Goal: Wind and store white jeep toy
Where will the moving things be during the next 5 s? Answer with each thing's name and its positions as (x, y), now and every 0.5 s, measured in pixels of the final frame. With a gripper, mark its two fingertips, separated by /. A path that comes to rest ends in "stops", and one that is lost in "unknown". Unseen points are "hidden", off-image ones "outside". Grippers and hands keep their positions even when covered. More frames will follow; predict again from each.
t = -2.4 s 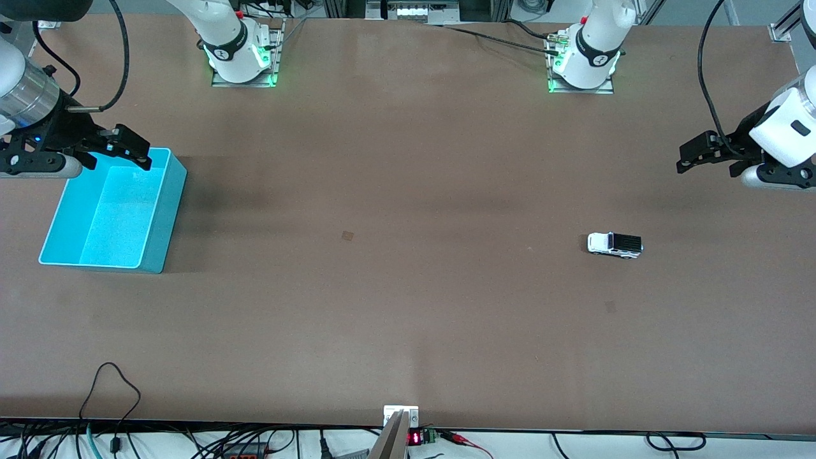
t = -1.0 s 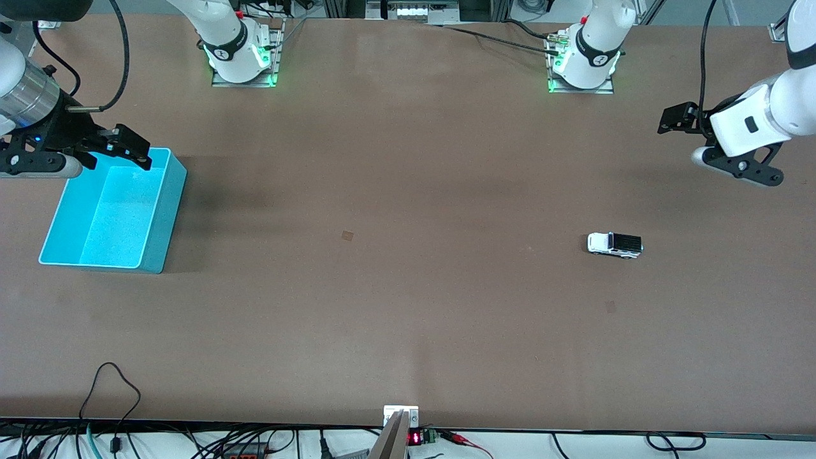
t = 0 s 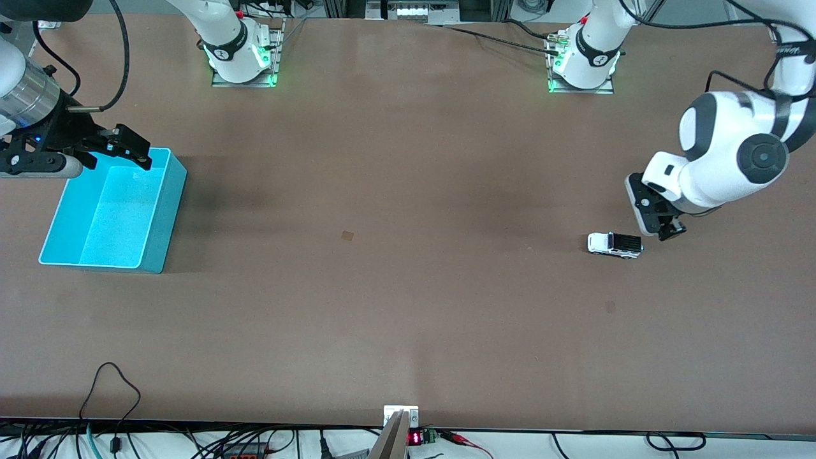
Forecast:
white jeep toy: (615, 245) (615, 245) (615, 245) (617, 245) (633, 244) (660, 242) (686, 240) (691, 239) (685, 238) (661, 237) (603, 233)
robot's left gripper: (637, 194)/(649, 229) (624, 222)/(633, 255) (619, 227)/(625, 257) (621, 234)/(625, 252) (627, 234)/(630, 252) (671, 232)/(675, 249) (694, 230)/(698, 247) (696, 230)/(699, 248) (690, 222)/(693, 248) (697, 216)/(701, 249) (692, 204)/(702, 238)

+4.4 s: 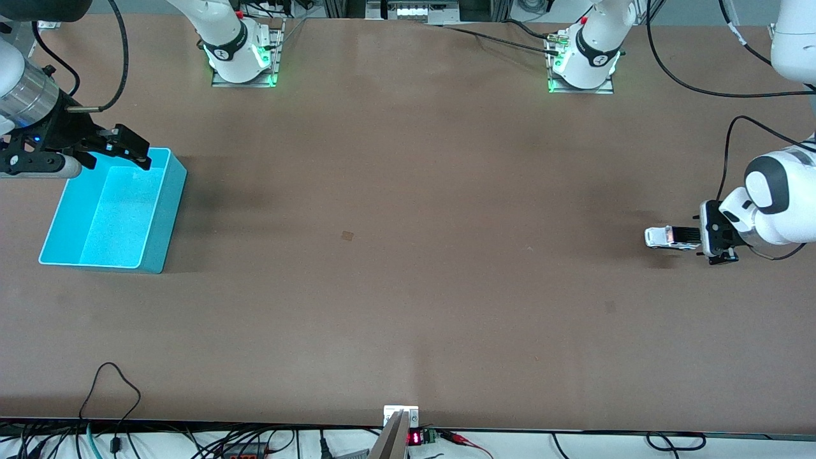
white jeep toy: (672, 237) (614, 234) (542, 229) (452, 224) (356, 218) (269, 212) (206, 208) stops
robot's left gripper: (696, 218)/(700, 251) (694, 206)/(703, 241) (681, 195)/(697, 230) (670, 194)/(708, 218) (672, 191)/(721, 198) (695, 174)/(747, 176) (691, 172)/(742, 173) (688, 167)/(739, 168) (686, 161)/(737, 162) stops
robot's right gripper: (96, 165)/(146, 165) (96, 165)/(146, 165) (96, 165)/(146, 165) (96, 165)/(146, 165) (96, 165)/(146, 165) (96, 165)/(146, 165) (95, 165)/(145, 166) (108, 181)/(155, 178) (113, 203)/(150, 177) (161, 209)/(182, 178) (186, 221)/(198, 191)

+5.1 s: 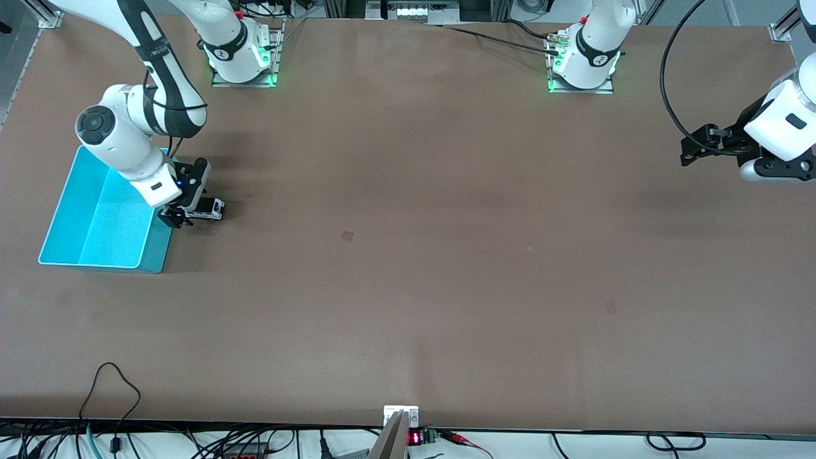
white jeep toy: (200, 208) (200, 208) (198, 210) (191, 218) (169, 218) (144, 217) (124, 212) (123, 197) (128, 190) (134, 190) (135, 190)
robot's right gripper: (189, 223)/(201, 193) (197, 222)/(208, 194) (196, 217)/(203, 202) (190, 226)/(198, 210) (170, 248)/(179, 231) (144, 239)/(161, 224) (108, 216)/(128, 209) (112, 202)/(132, 201) (117, 193)/(135, 194) (125, 194)/(142, 195) (105, 195)/(138, 198)

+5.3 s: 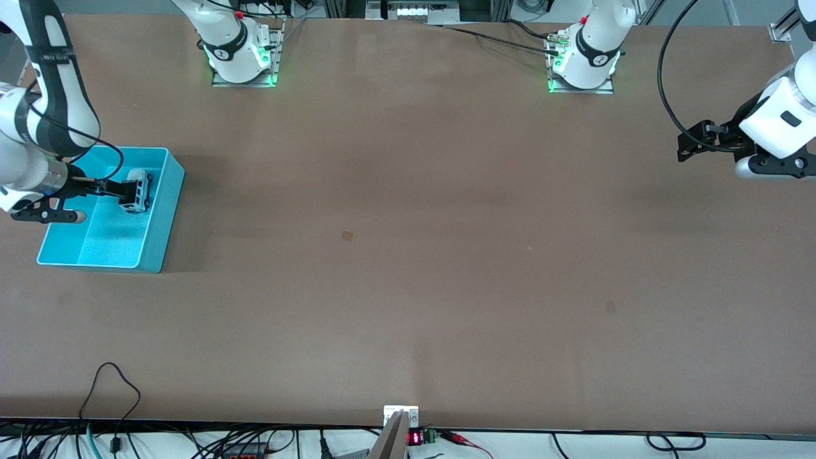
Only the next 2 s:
robot's right gripper: (87, 193)/(124, 194) (68, 189)/(112, 188) (72, 189)/(120, 187) (70, 185)/(117, 182) (62, 186)/(113, 184)

